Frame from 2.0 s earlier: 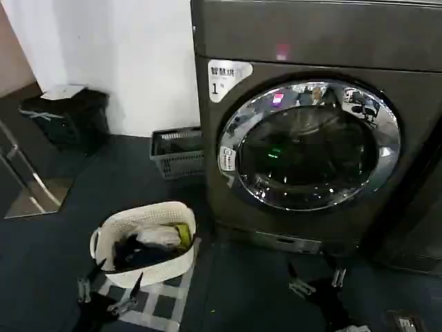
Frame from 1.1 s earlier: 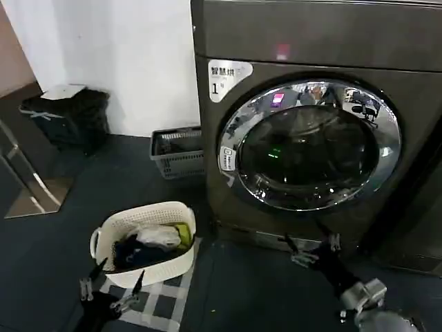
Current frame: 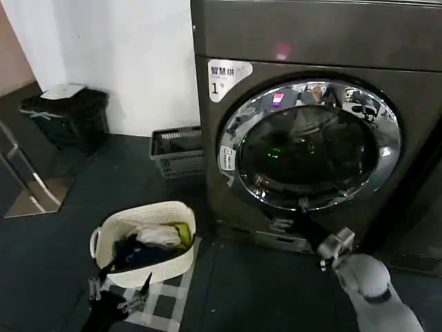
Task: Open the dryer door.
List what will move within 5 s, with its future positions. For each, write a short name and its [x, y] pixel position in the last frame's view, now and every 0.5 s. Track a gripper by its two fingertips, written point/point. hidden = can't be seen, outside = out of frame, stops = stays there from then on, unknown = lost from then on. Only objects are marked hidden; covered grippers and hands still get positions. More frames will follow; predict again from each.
round chrome-rimmed glass dryer door: [309, 146] [309, 146] [309, 146] [309, 146] [309, 146] [309, 152] [310, 158] [311, 165] [313, 171] [317, 178] [321, 183]
robot's left gripper: [115, 261]/[146, 270] [119, 263]/[149, 273] [120, 265]/[150, 274] [120, 265]/[150, 274] [120, 264]/[150, 274] [121, 262]/[151, 271] [122, 244]/[149, 252] [132, 216]/[155, 224] [150, 194]/[170, 203] [179, 184]/[195, 196] [206, 175]/[221, 187]
robot's right gripper: [259, 194]/[278, 181] [243, 183]/[261, 170] [228, 178]/[244, 163] [218, 170]/[234, 156] [214, 173]/[229, 157] [217, 192]/[229, 172] [220, 210]/[230, 187] [227, 226]/[235, 201] [236, 243]/[241, 214] [245, 266]/[248, 232] [258, 279]/[260, 244]

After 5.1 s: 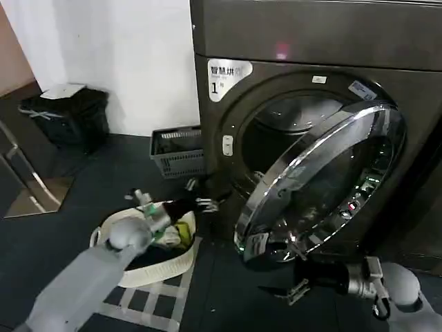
round chrome-rimmed glass dryer door: [321, 184] [321, 184] [323, 186] [343, 206] [371, 220] [397, 226] [415, 231] [428, 233] [436, 233] stops
robot's left gripper: [214, 174]/[228, 187] [242, 173]/[256, 188] [264, 182]/[278, 200] [291, 200]/[304, 222] [320, 225]/[334, 254] [357, 239]/[373, 273] [403, 255]/[421, 292] outside [420, 261]/[439, 296] [408, 265]/[426, 299] [404, 255]/[422, 289]
robot's right gripper: [262, 276]/[265, 242] [296, 263]/[302, 234] [349, 267]/[362, 243] outside outside stops

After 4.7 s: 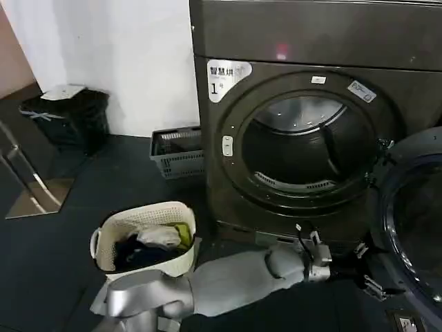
robot's left gripper: [407, 264]/[424, 298] [403, 243]/[423, 276] [414, 219]/[440, 254] outside [369, 210]/[390, 249] [307, 218]/[319, 252] [242, 216]/[247, 244] [195, 210]/[198, 234] [160, 218]/[163, 241] [139, 224]/[140, 248] [122, 230]/[123, 254]

